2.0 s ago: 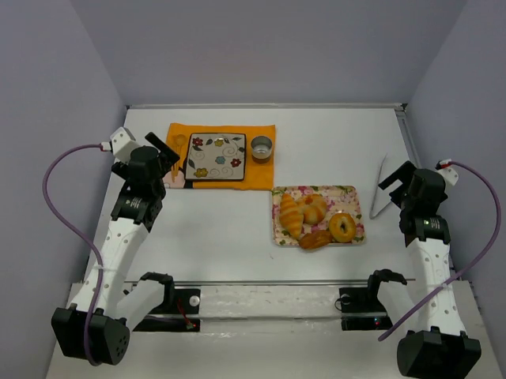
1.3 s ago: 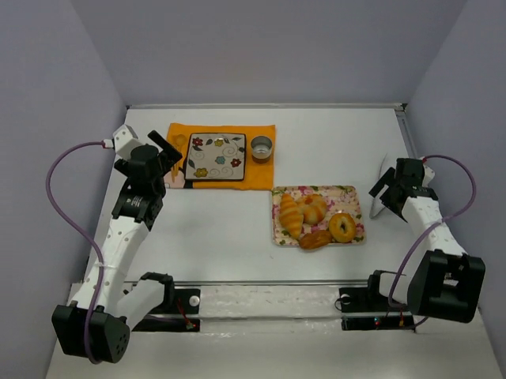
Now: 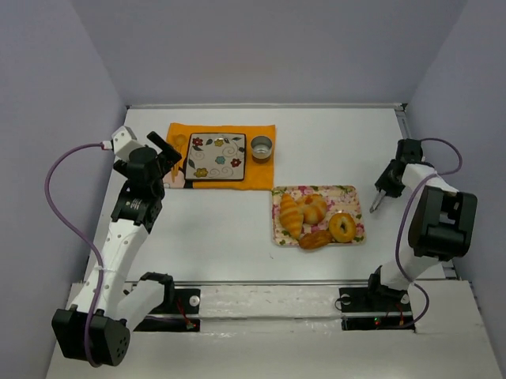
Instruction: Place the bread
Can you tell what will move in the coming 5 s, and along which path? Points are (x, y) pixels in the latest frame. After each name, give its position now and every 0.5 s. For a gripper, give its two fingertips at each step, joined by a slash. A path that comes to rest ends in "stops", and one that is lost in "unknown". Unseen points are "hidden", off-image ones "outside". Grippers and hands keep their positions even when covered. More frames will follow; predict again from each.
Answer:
metal tongs: (390, 181) (359, 163) (344, 189) (328, 214) (317, 231) (308, 210) (255, 162) (226, 153) (227, 155) (243, 138) (284, 177)
striped croissant: (290, 216) (290, 216) (290, 216) (290, 216) (288, 215) (273, 187) (220, 139) (198, 139) (204, 148) stops
robot's right gripper: (380, 189)/(387, 193) (355, 169)/(364, 172) (322, 219)/(332, 218) (319, 230)/(331, 230) (315, 239)/(324, 238) (313, 221)/(317, 220) (254, 168)/(257, 166) (227, 163)/(231, 162) (228, 163)/(240, 159) (243, 145)/(256, 139) (321, 199)/(337, 200)

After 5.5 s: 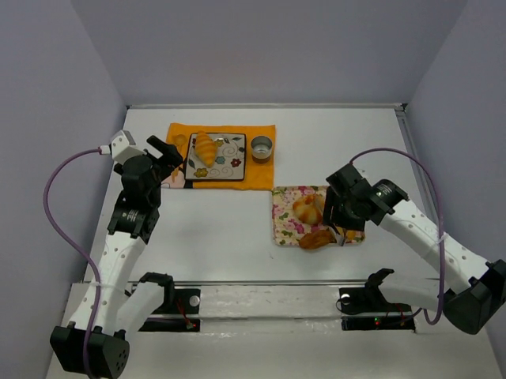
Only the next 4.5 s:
metal tongs: (329, 220) (325, 216) (324, 216) (296, 192) (264, 164) (243, 151) (240, 149) (270, 128) (351, 147) (391, 175)
round bread roll: (311, 208) (309, 208) (308, 208) (278, 184) (243, 157) (223, 148) (225, 152) stops
robot's right gripper: (325, 222)/(344, 226) (317, 217)/(335, 221) (323, 221)/(327, 222) (314, 209)/(319, 210) (254, 156)/(258, 155) (243, 158)/(249, 155) (238, 153)/(251, 149) (262, 134)/(273, 132) (366, 163)/(377, 167) (376, 183)/(390, 191)

